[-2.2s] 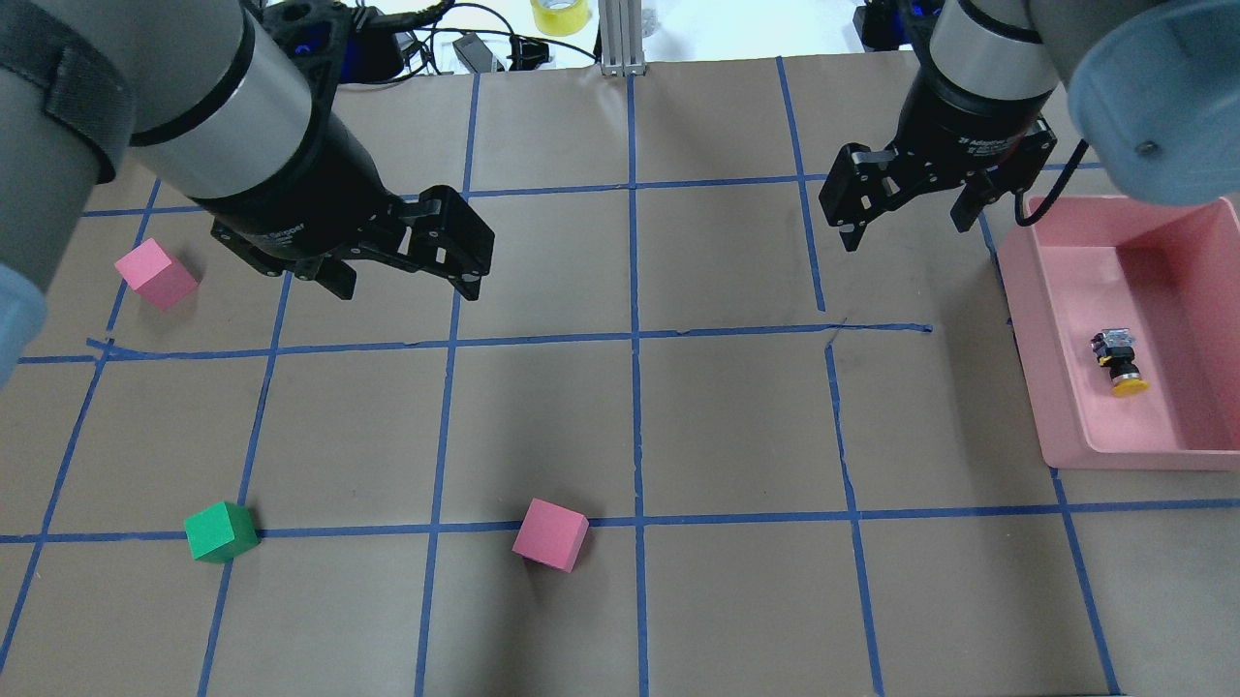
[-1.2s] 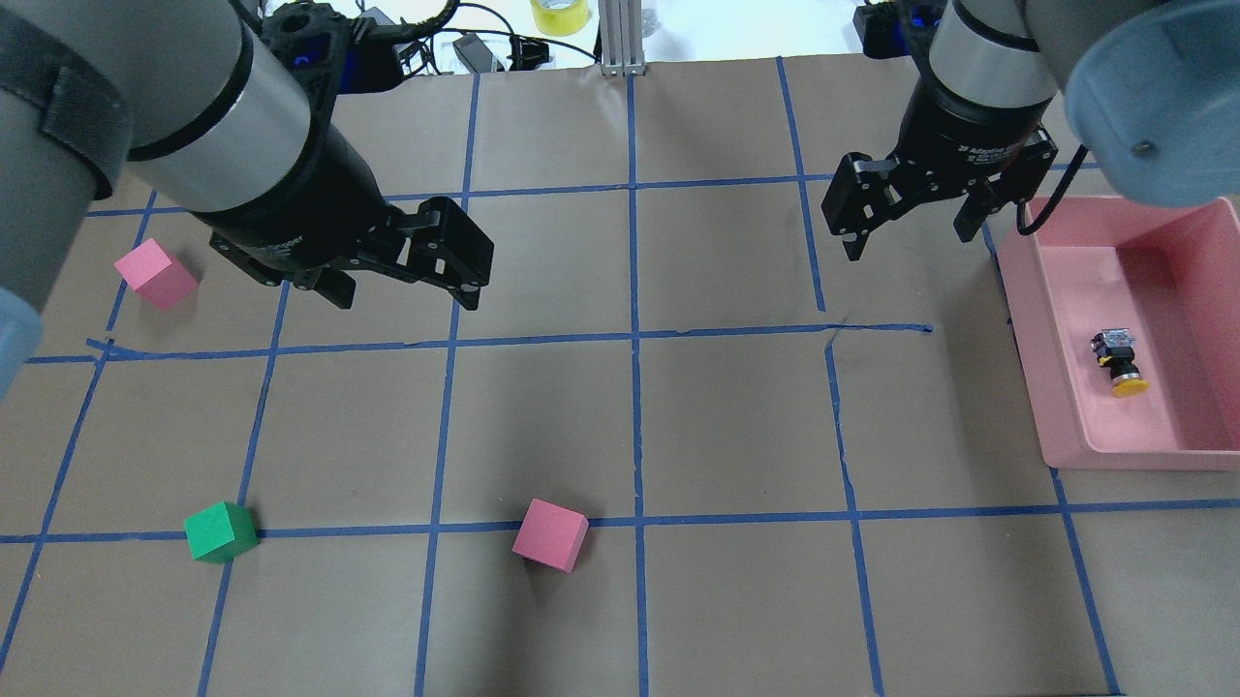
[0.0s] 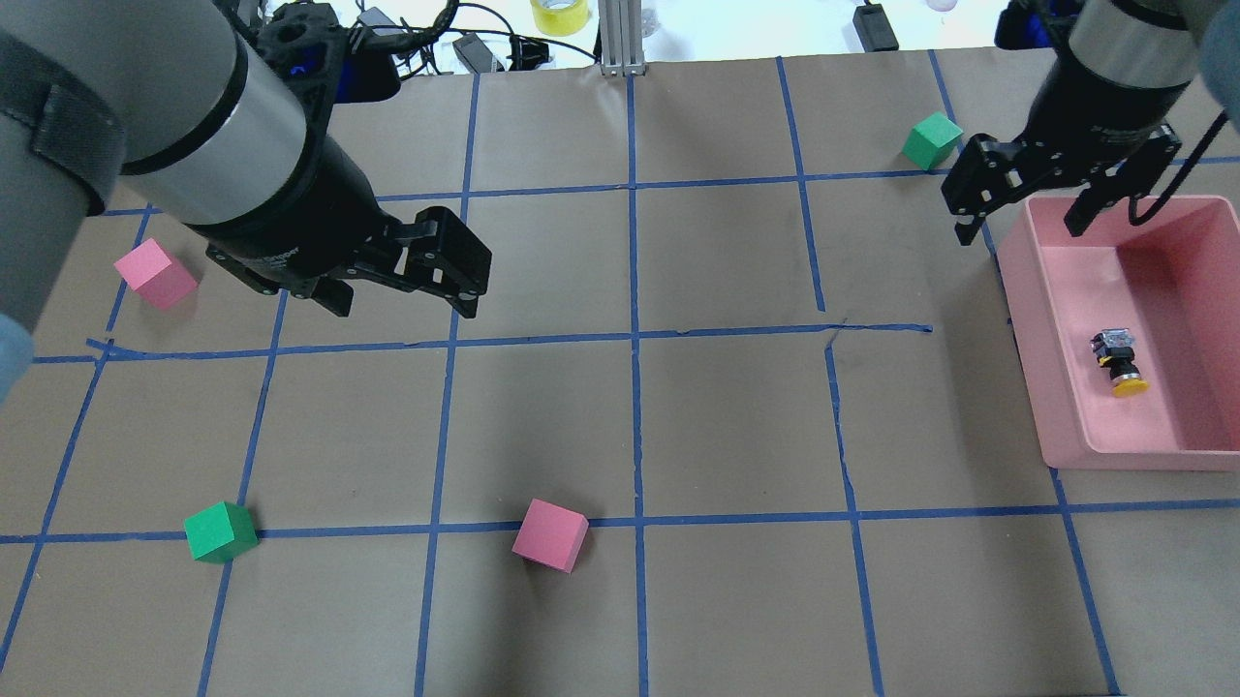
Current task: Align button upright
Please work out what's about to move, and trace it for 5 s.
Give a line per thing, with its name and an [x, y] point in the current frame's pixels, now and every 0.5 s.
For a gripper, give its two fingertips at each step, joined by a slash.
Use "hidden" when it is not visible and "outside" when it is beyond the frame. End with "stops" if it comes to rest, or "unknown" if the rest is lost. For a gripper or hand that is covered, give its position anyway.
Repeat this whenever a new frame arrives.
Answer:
black push button with yellow cap: [1120, 362] [1120, 362] [1120, 362] [1121, 363] [1122, 363] [1124, 361] [1139, 311] [1154, 261] [984, 246] [780, 237] [720, 249]
robot's right gripper: [964, 236]/[1066, 228] [1111, 251]/[1199, 245] [1096, 294]/[1175, 288] [1099, 323]/[1174, 321] [1096, 341]/[1165, 341] [1102, 350]/[1144, 351] [1129, 326]/[1163, 326] [1144, 253]/[1181, 250] [984, 199]/[1022, 196] [761, 219]/[794, 218] [657, 249]/[688, 251]

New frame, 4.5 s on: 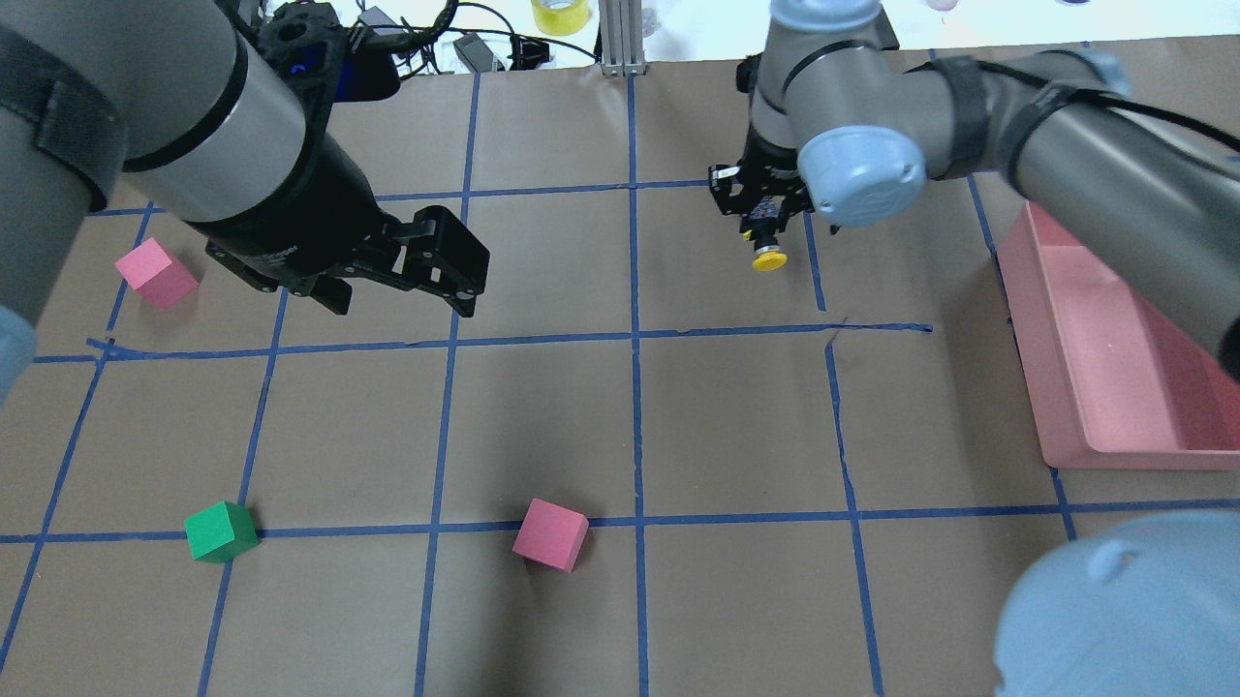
black push button with yellow cap: [765, 236] [717, 250] [668, 264] [619, 278] stops
robot's left gripper: [355, 305]/[467, 305] [355, 305]/[467, 306] [355, 305]/[467, 306] [355, 305]/[467, 306] [356, 306]/[468, 307] [365, 308]/[475, 310] [403, 289]/[506, 280] [493, 294]/[586, 287] [537, 317]/[623, 317] [530, 328]/[608, 331] [562, 297]/[628, 291]
robot's right gripper: [748, 223]/[782, 223] [652, 249]/[682, 251] [617, 259]/[646, 262] [606, 266]/[635, 270] [595, 270]/[636, 270] [590, 247]/[658, 249] [673, 228]/[748, 229] [768, 225]/[857, 227] [832, 232]/[928, 223] [848, 237]/[948, 225] [841, 249]/[940, 237]

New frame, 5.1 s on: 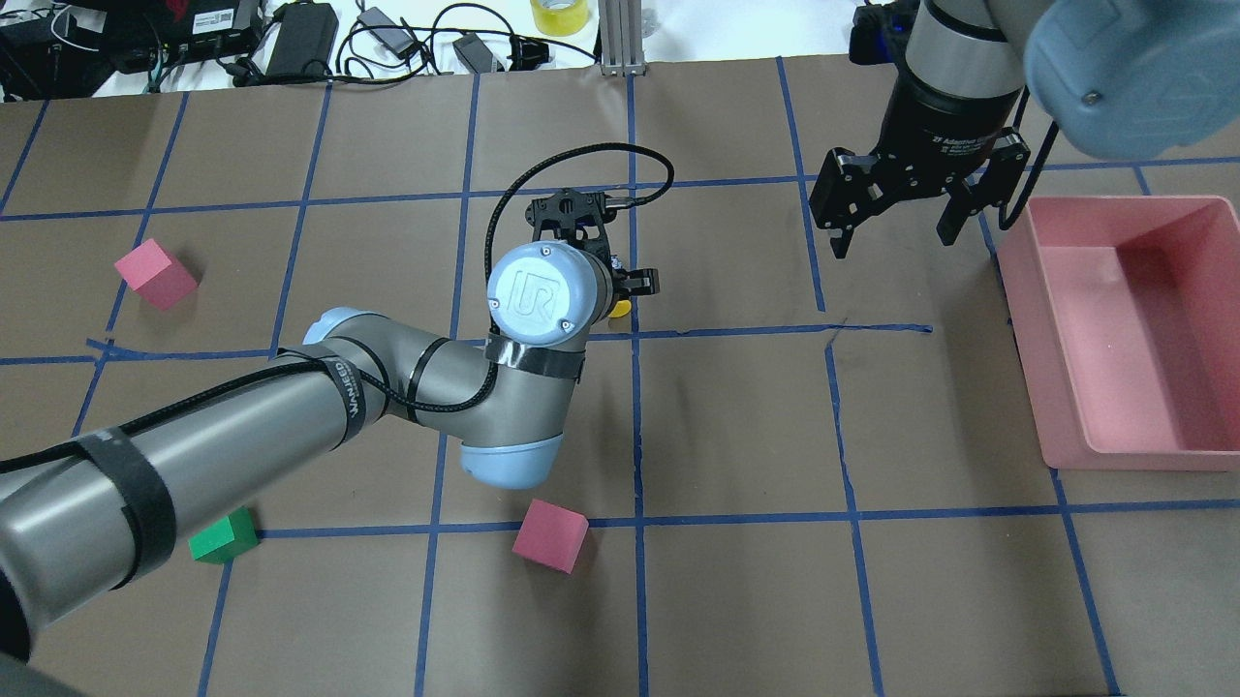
black push button with yellow cap: [612, 285] [612, 285] [612, 285] hidden [610, 257] [613, 271] [617, 295] [621, 318] [627, 313] [606, 305] [616, 304]
robot's left gripper: [566, 291]/[632, 284] [577, 286]/[637, 279] [582, 288]/[640, 282] [596, 294]/[631, 291] [605, 283]/[627, 282] [605, 256]/[629, 258] [593, 293]/[618, 295] [607, 321]/[632, 321] [618, 314]/[641, 312] [595, 305]/[619, 304] [607, 304]/[631, 302]
robot's right gripper: [841, 249]/[940, 238] [844, 247]/[942, 235] [846, 248]/[945, 235] [845, 254]/[945, 242] [845, 253]/[946, 241] [831, 255]/[931, 246] [809, 251]/[907, 247] [859, 256]/[964, 246] [886, 246]/[996, 239] [877, 255]/[984, 249] [854, 252]/[957, 247]

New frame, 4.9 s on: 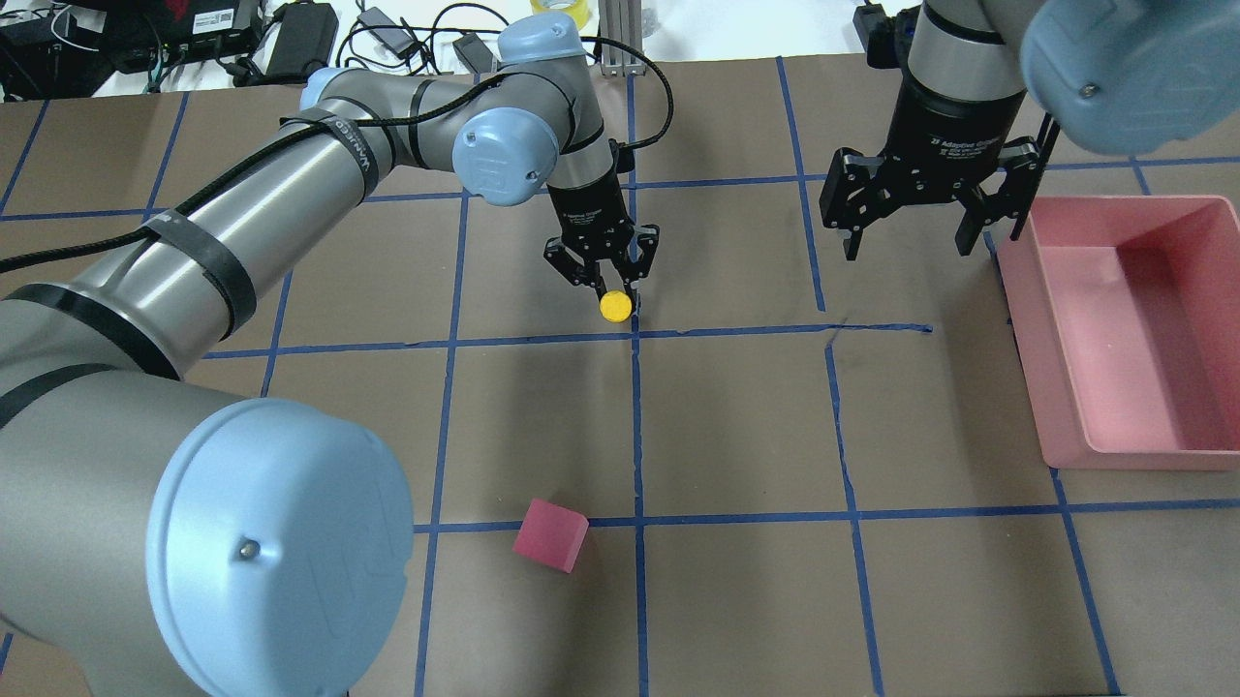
robot's left gripper: [607, 304]/[630, 301] [607, 306]/[630, 303] [609, 314]/[632, 311] [611, 305]/[634, 301] [608, 301]/[631, 298] [603, 304]/[625, 301] [607, 294]/[640, 287] [584, 260]/[651, 243] [487, 198]/[566, 184] [372, 156]/[469, 147] [343, 174]/[445, 172]
robot's right gripper: [854, 252]/[957, 248] [856, 245]/[960, 239] [861, 217]/[966, 209] [856, 198]/[959, 190] [855, 195]/[959, 187] [855, 202]/[958, 194] [858, 205]/[962, 195] stops

